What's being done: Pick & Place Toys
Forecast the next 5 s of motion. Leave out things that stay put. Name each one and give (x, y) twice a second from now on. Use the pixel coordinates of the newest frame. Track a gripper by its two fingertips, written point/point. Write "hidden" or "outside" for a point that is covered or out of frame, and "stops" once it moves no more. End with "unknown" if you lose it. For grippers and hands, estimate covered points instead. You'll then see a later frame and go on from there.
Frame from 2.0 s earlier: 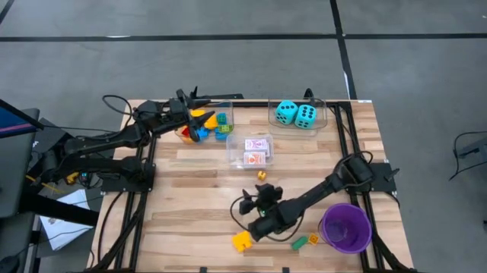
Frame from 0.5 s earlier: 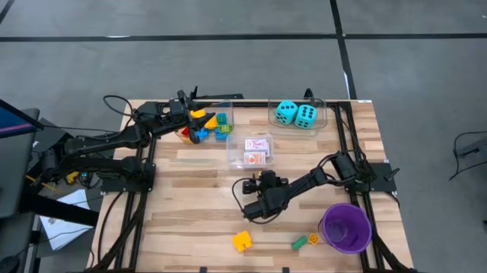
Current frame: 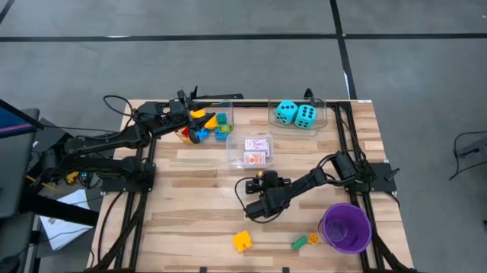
small yellow block: (262, 176) (262, 176) (262, 176) (265, 184) (271, 186) (280, 185) (270, 179) (246, 195) (243, 205) (238, 203) (235, 201)
robot's left gripper: (212, 103)/(216, 112) (212, 103)/(216, 112) (212, 103)/(216, 112) (213, 103)/(216, 113) (219, 123)/(219, 134) (223, 172)/(219, 181) (230, 186)/(231, 193) (238, 190)/(241, 195) (238, 202)/(241, 203) (239, 206)/(241, 207) (239, 207)/(241, 207)
robot's right gripper: (258, 174)/(270, 174) (259, 174)/(269, 173) (260, 175)/(266, 175) (261, 186)/(267, 185) (268, 185)/(274, 181) (275, 186)/(281, 180) (265, 179)/(271, 173) (241, 197)/(244, 188) (241, 209)/(242, 200) (232, 207)/(233, 198) (232, 206)/(233, 197)

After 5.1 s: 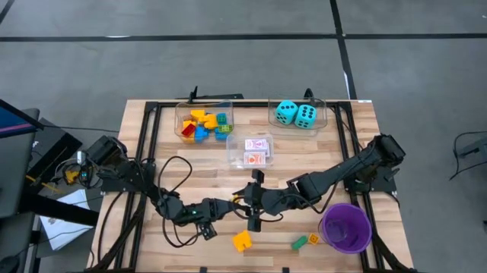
small yellow block: (235, 200) (234, 199) (235, 200) (237, 204) (237, 213) (234, 214) (233, 213) (232, 212) (231, 211) (231, 209) (225, 193)
robot's left gripper: (239, 205)/(241, 206) (239, 204)/(240, 204) (239, 203)/(240, 204) (237, 205)/(239, 207) (238, 207)/(240, 208) (238, 207)/(240, 208) (238, 209)/(240, 210) (238, 210)/(240, 211) (238, 208)/(240, 209) (238, 207)/(239, 208) (234, 196)/(236, 198)
robot's right gripper: (232, 205)/(233, 196) (232, 208)/(233, 196) (232, 208)/(233, 199) (235, 212)/(235, 203) (234, 218)/(234, 208) (232, 217)/(232, 207) (228, 215)/(229, 206) (229, 213)/(229, 204) (229, 213)/(229, 203) (229, 215)/(230, 202) (235, 207)/(237, 195)

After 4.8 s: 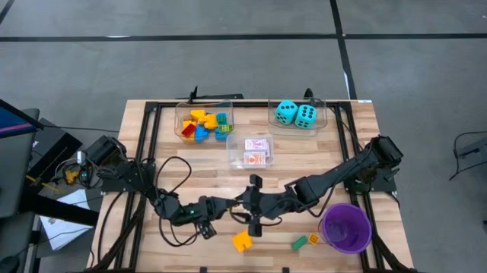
small yellow block: (231, 207) (218, 172) (203, 129) (200, 115) (197, 114) stops
robot's left gripper: (237, 203)/(239, 204) (222, 167)/(225, 172) (203, 122)/(209, 128) (199, 110)/(205, 116) (194, 107)/(199, 112) (195, 109)/(200, 114) (194, 108)/(201, 115) (194, 108)/(201, 115) (194, 107)/(201, 113) (194, 102)/(202, 108) (194, 101)/(202, 108)
robot's right gripper: (232, 212)/(232, 200) (240, 198)/(243, 186) (244, 194)/(248, 182) (246, 193)/(251, 182) (246, 196)/(251, 185) (246, 196)/(251, 185) (247, 196)/(251, 185) (247, 196)/(251, 185) (257, 215)/(259, 204) (285, 253)/(280, 241) (291, 263)/(287, 251)

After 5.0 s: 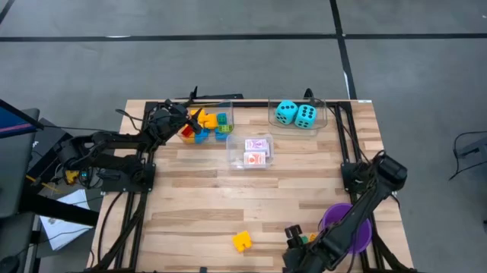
green block: (300, 243) hidden hidden hidden hidden hidden (260, 177) (245, 183) (238, 189) (236, 192) (234, 191)
robot's left gripper: (194, 101)/(202, 108) (194, 102)/(202, 108) (195, 102)/(203, 108) (195, 102)/(203, 108) (196, 102)/(203, 109) (215, 120)/(218, 131) (226, 148)/(227, 160) (226, 172)/(226, 185) (235, 184)/(234, 198) (234, 189)/(233, 201) (234, 189)/(234, 201)
robot's right gripper: (291, 263)/(287, 251) (298, 254)/(294, 240) (303, 251)/(299, 239) (300, 251)/(298, 245) (273, 240)/(272, 235) (258, 193)/(259, 189) (259, 176)/(261, 172) (241, 185)/(242, 180) (234, 190)/(234, 185) (233, 193)/(233, 188) (230, 194)/(230, 189)

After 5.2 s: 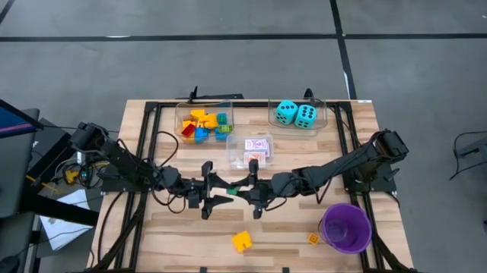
green block: (233, 190) (233, 190) (233, 187) (233, 178) (230, 156) (211, 118) (214, 109) (218, 112) (218, 112) (217, 114) (217, 117)
robot's left gripper: (234, 189)/(234, 200) (235, 188)/(235, 195) (235, 185)/(235, 191) (236, 178)/(236, 183) (236, 158)/(237, 162) (213, 116)/(216, 120) (215, 106)/(218, 110) (220, 109)/(223, 112) stops
robot's right gripper: (230, 192)/(229, 187) (230, 192)/(229, 187) (229, 193)/(229, 180) (233, 197)/(233, 179) (245, 199)/(245, 181) (251, 202)/(252, 184) (251, 204)/(253, 186) stops

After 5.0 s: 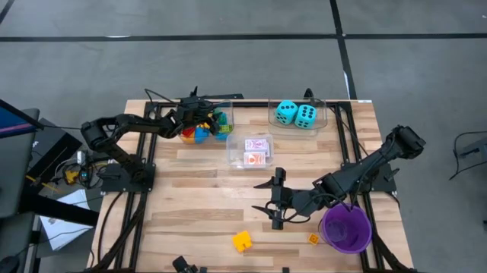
robot's left gripper: (218, 107)/(222, 113) (218, 106)/(224, 113) (231, 122)/(232, 133) (229, 167)/(223, 189) (225, 152)/(226, 176) stops
robot's right gripper: (252, 206)/(254, 188) (253, 206)/(254, 188) (253, 206)/(255, 189) (259, 220)/(258, 202) (264, 231)/(261, 213) (279, 234)/(281, 218) (300, 249)/(299, 233) (312, 249)/(309, 233) (315, 245)/(311, 229) (316, 245)/(313, 231) (315, 241)/(313, 234)

